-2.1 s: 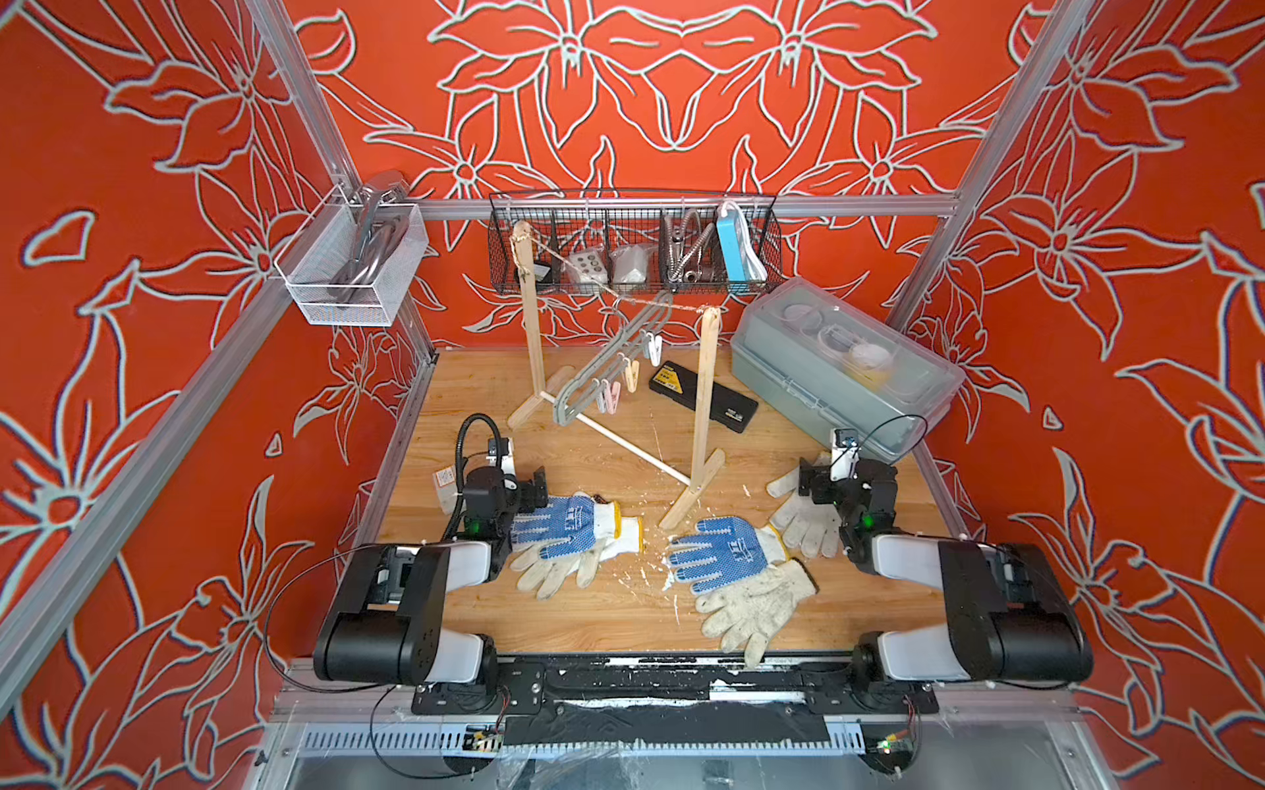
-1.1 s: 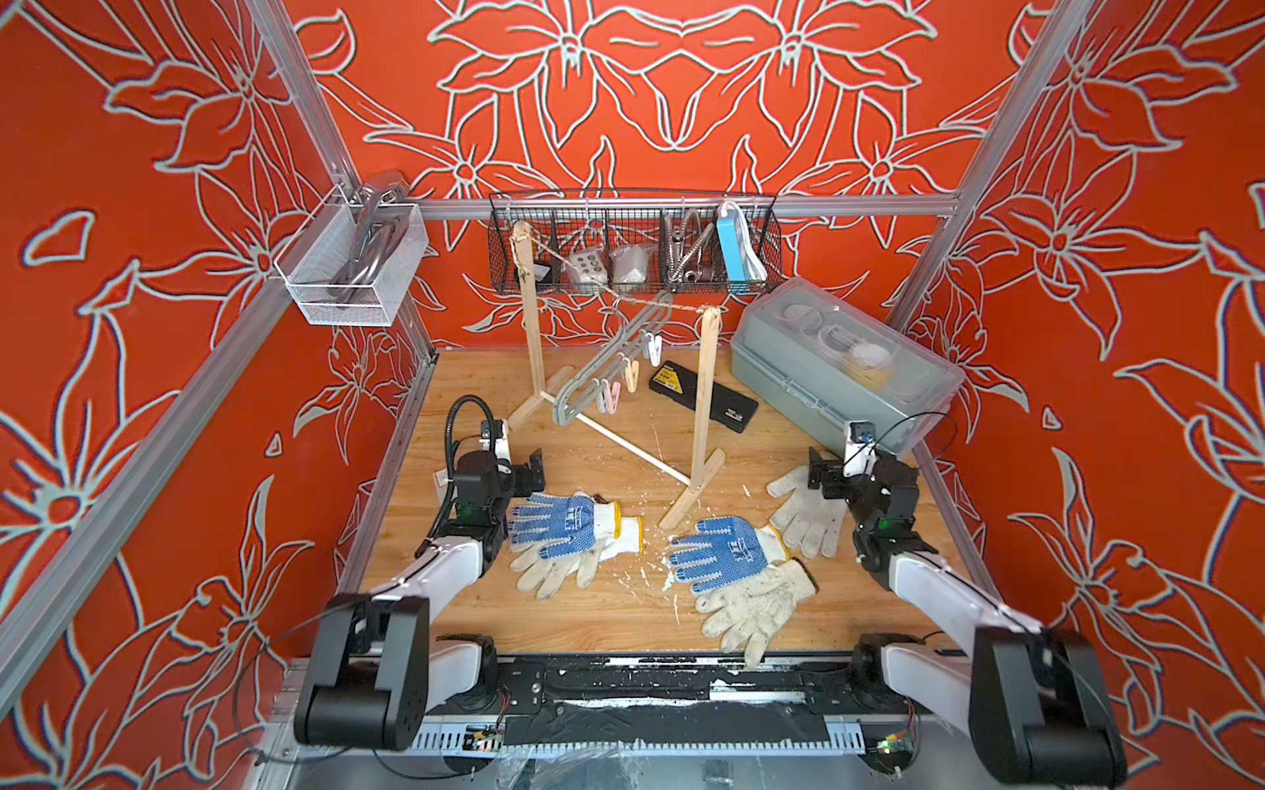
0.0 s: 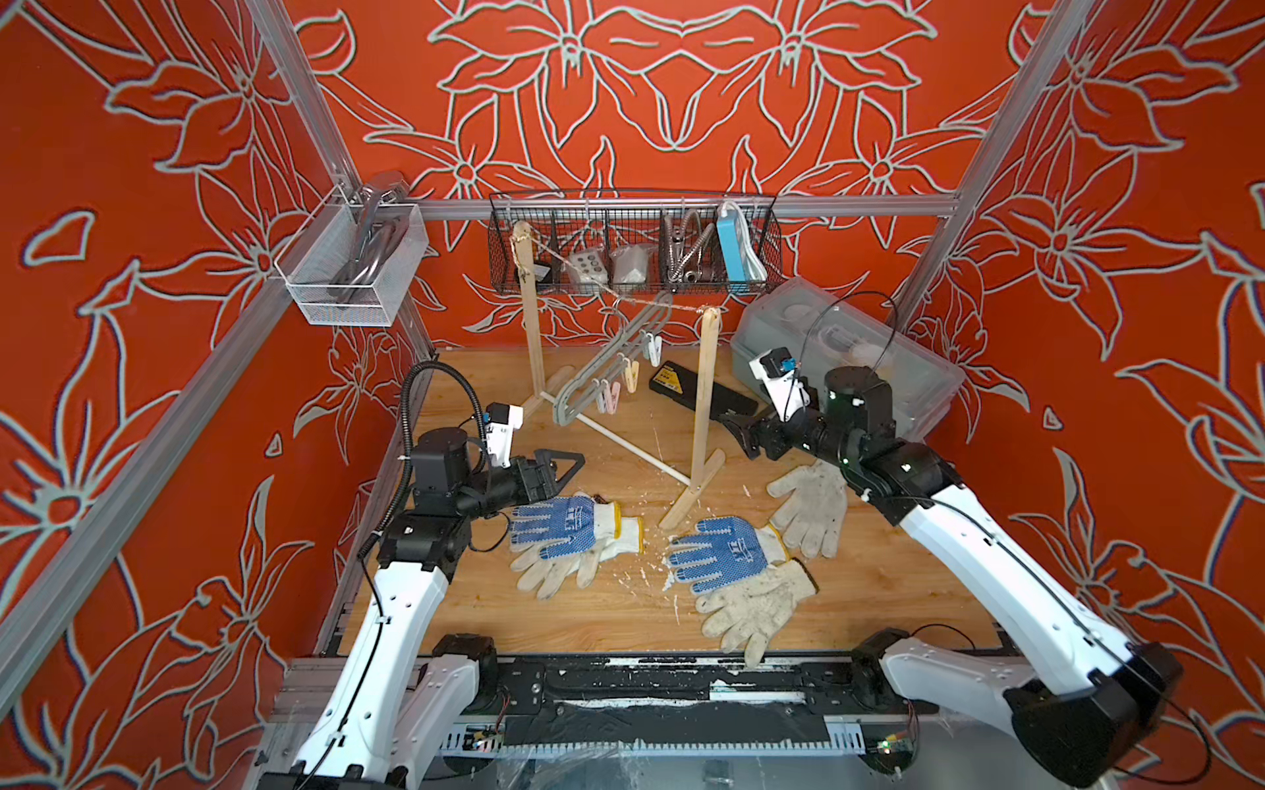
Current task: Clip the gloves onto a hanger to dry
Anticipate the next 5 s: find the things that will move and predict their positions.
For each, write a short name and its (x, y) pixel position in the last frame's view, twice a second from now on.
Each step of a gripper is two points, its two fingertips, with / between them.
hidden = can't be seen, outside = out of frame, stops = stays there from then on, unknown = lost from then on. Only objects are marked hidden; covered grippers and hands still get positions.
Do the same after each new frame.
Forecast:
robot's left gripper: (557, 465)/(582, 459) (557, 438)/(581, 436) (551, 430)/(578, 428) (500, 441)/(539, 433) (474, 393)/(513, 383) (485, 324)/(517, 324) (508, 313)/(530, 318) (512, 317)/(520, 319) (491, 357)/(503, 358) (491, 332)/(520, 338) (512, 312)/(529, 317)
robot's right gripper: (723, 417)/(760, 389) (696, 396)/(724, 370) (695, 380)/(708, 367) (704, 378)/(713, 367) (723, 381)/(730, 370) (723, 385)/(729, 373) (721, 384)/(726, 372) (718, 377)/(723, 365) (717, 356)/(721, 344) stops

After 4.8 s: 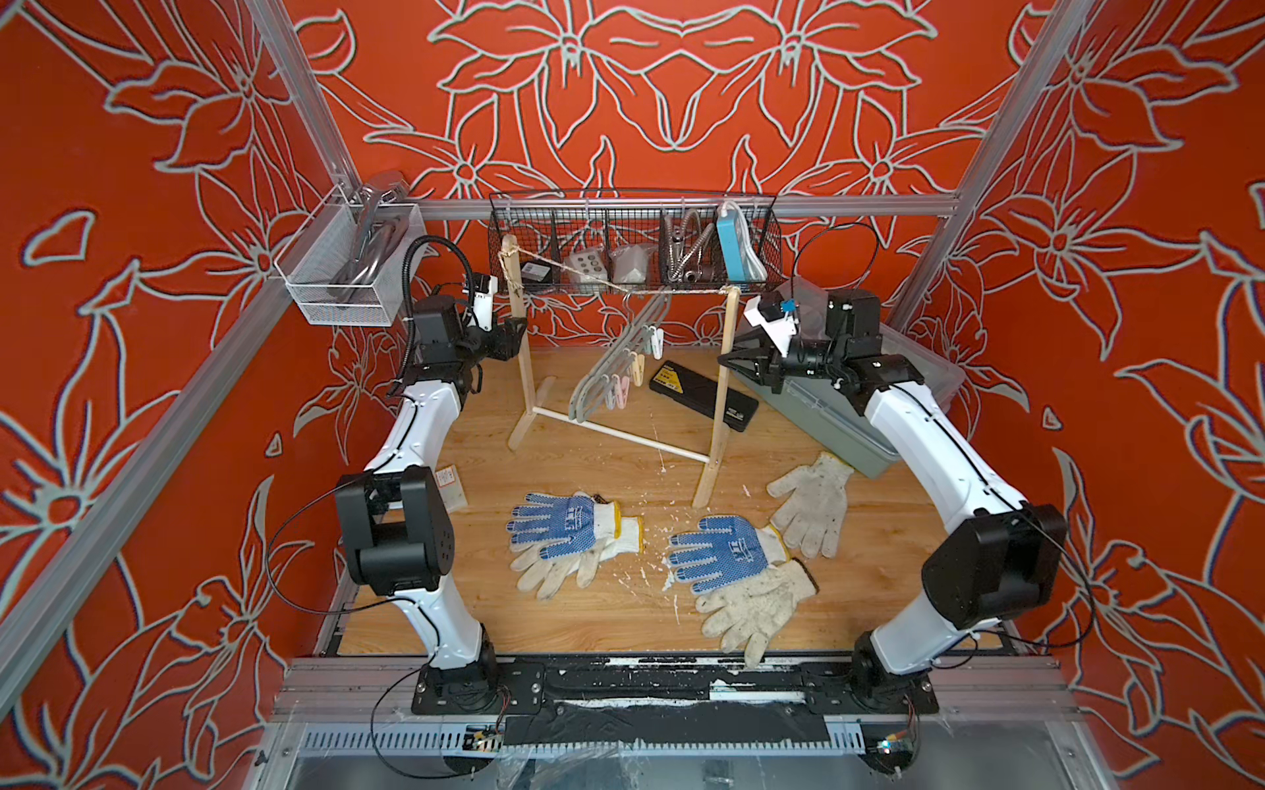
wooden drying rack with string: (621, 383) (621, 381) (607, 394) (606, 397) (615, 413) (612, 409) stops
gray hanger with clothespins: (621, 357) (623, 355) (616, 370) (617, 374) (632, 395) (631, 389) (630, 384) (629, 381) (629, 389) (635, 373) (636, 379)
robot's left gripper: (499, 315)/(526, 321) (523, 313)/(530, 315) (499, 348)/(508, 349) (495, 360)/(504, 361) (503, 363)/(515, 364) (497, 364)/(505, 364) (497, 363)/(506, 362) (491, 367)/(501, 366) (493, 374)/(506, 371) (491, 383)/(515, 376) (477, 395)/(520, 382)
robot's right gripper: (720, 359)/(725, 347) (721, 358)/(725, 347) (719, 355)/(721, 344) (726, 348)/(730, 332) (745, 362)/(755, 338) (752, 386)/(770, 357) (733, 415)/(753, 383) (725, 377)/(741, 355) (735, 364)/(748, 344) (744, 369)/(763, 344) (724, 372)/(744, 357)

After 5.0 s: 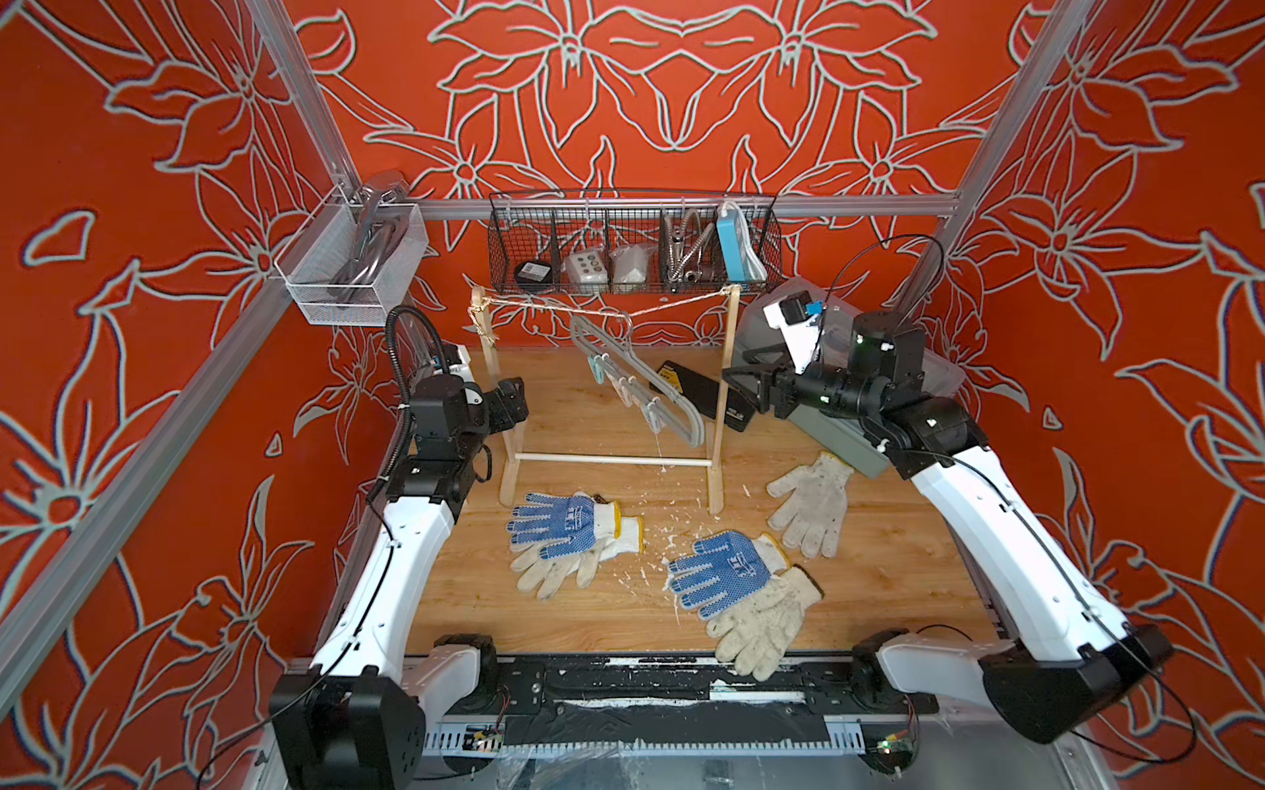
gray hanger with clothespins: (636, 379) (627, 377) (629, 377) (633, 377) (638, 375) (651, 372) (665, 369) (672, 369) (661, 368) (646, 366) (639, 365)
robot's left gripper: (477, 395)/(520, 382) (489, 406)/(531, 392) (538, 399)/(566, 384) (583, 399)/(606, 384) (596, 398)/(624, 388) (610, 394)/(645, 388) (625, 386)/(670, 385) (626, 382)/(667, 385) (604, 397)/(626, 401) (579, 393)/(583, 394) (552, 396)/(563, 397)
robot's right gripper: (724, 372)/(744, 357) (683, 360)/(703, 351) (663, 375)/(676, 368) (660, 382)/(663, 380) (667, 384)/(669, 383) (711, 374)/(713, 373) (699, 379)/(702, 378) (701, 382)/(704, 380) (707, 379)/(712, 377) (710, 380)/(718, 376) (710, 379)/(728, 371)

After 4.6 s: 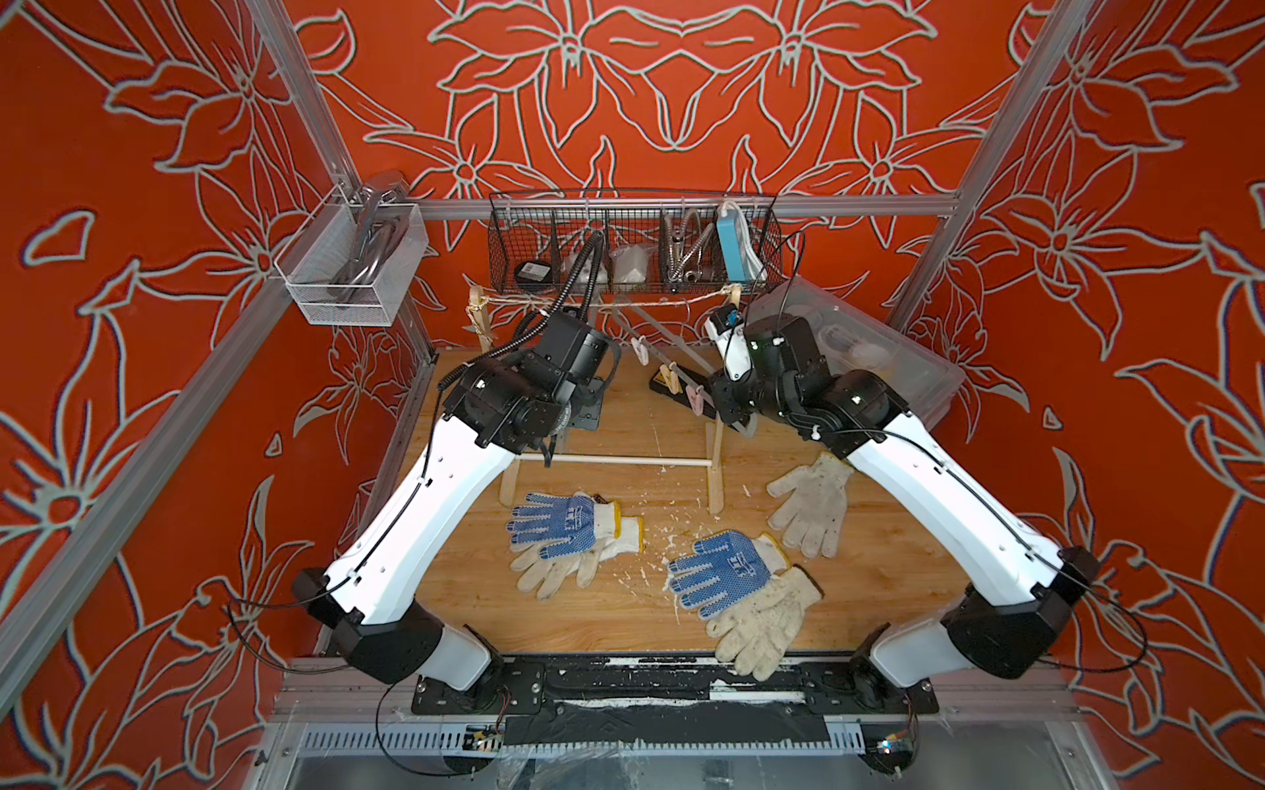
blue dotted glove with yellow cuff: (565, 523) (565, 523) (565, 523) (565, 523) (565, 523) (565, 523) (565, 525) (575, 519) (607, 510) stops
robot's left gripper: (571, 392)/(574, 392) (553, 396)/(567, 398) (544, 396)/(588, 401) (525, 406)/(576, 408) (481, 397)/(535, 394) (460, 440)/(514, 431) (483, 474)/(530, 464) (519, 495)/(559, 494) (556, 467)/(587, 491) (579, 472)/(598, 496) (595, 478)/(596, 479)
robot's right gripper: (710, 380)/(720, 375) (711, 378)/(732, 367) (705, 400)/(729, 379) (649, 521)/(667, 494) (614, 523)/(637, 502) (607, 513)/(623, 501) (611, 509)/(613, 507) (608, 492)/(608, 491) (609, 472)/(610, 472) stops

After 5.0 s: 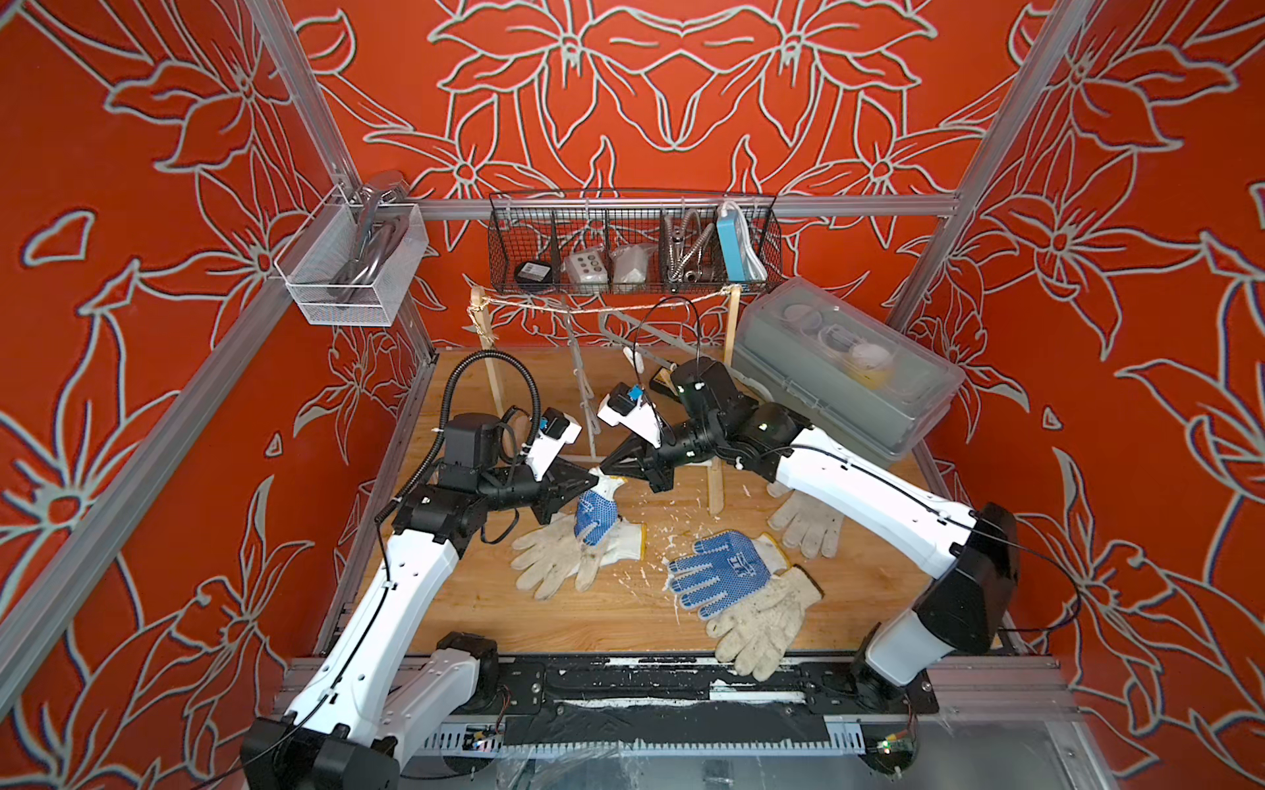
gray hanger with clothespins: (648, 371) (646, 370) (643, 370) (641, 369) (639, 369) (631, 369) (628, 369) (632, 369) (630, 365) (621, 361) (619, 357)
blue dotted glove with yellow cuff: (599, 508) (602, 494) (604, 481) (605, 476) (606, 476) (624, 449) (644, 420) (639, 414) (625, 397) (613, 395) (607, 391)
robot's left gripper: (595, 478)/(596, 479) (594, 465)/(595, 466) (592, 455)/(594, 456) (590, 451)/(593, 452) (587, 451)/(595, 455) (547, 479)/(578, 493) (457, 435)/(505, 442) (525, 393)/(561, 403) (542, 387)/(575, 398) (531, 378)/(564, 384) (532, 370)/(564, 373)
robot's right gripper: (603, 469)/(603, 469) (621, 465)/(630, 440) (619, 453)/(630, 439) (612, 453)/(618, 446) (613, 447)/(613, 446) (634, 423)/(635, 422) (654, 398)/(655, 397) (647, 389)/(648, 389) (633, 371)/(633, 371) (619, 368)/(620, 368) (616, 364)/(616, 363)

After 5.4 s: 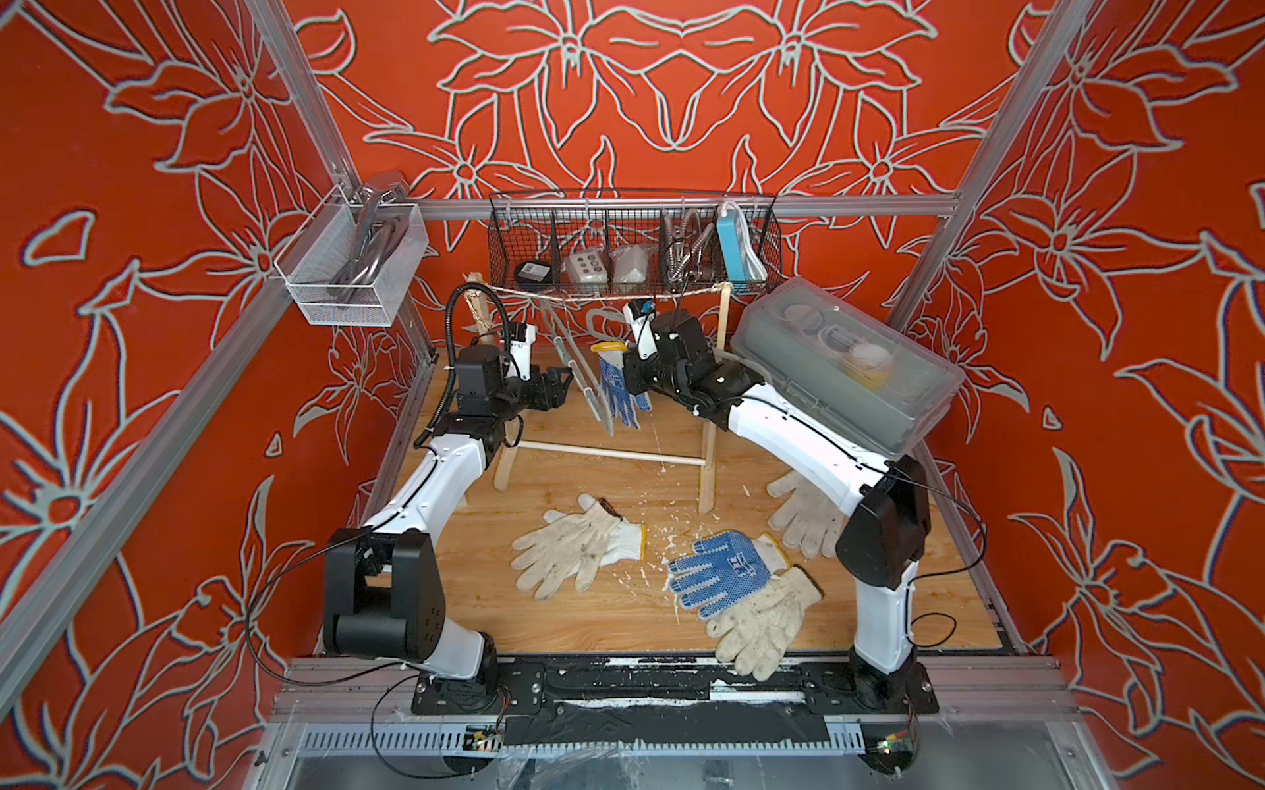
blue dotted glove with yellow cuff: (619, 383) (607, 407) (603, 380) (592, 372) (574, 383) stops
robot's left gripper: (541, 369)/(572, 372) (543, 374)/(575, 378) (542, 373)/(575, 378) (547, 380)/(579, 387) (539, 388)/(572, 397) (518, 392)/(551, 400) (507, 380)/(539, 381) (512, 367)/(541, 365) (521, 377)/(546, 371) (530, 383)/(550, 373) (532, 376)/(551, 367)
robot's right gripper: (625, 355)/(626, 355) (620, 374)/(620, 373) (616, 346)/(617, 345) (602, 344)/(602, 344) (576, 352)/(577, 352) (574, 362)/(574, 361) (572, 367)/(572, 366) (570, 373)/(570, 372) (576, 371)/(576, 370) stops

